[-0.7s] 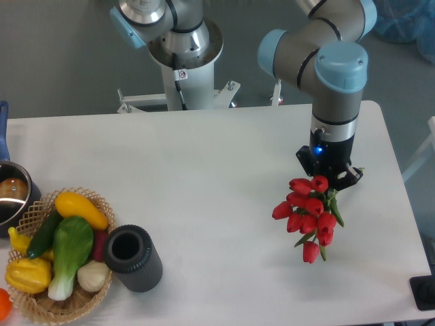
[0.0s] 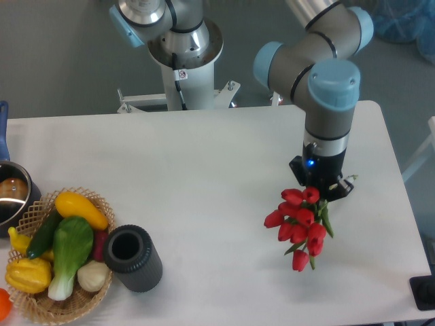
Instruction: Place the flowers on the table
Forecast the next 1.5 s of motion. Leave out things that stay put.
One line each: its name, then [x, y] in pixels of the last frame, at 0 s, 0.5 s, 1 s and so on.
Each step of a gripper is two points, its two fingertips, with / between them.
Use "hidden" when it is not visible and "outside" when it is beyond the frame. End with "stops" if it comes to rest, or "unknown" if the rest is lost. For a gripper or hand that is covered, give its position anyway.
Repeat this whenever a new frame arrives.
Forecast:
red tulip bouquet: [303, 223] [279, 237] [260, 230] [261, 235]
gripper: [319, 199]/[319, 199] [294, 220]/[291, 217] [307, 223]/[275, 201] [341, 211]/[305, 192]

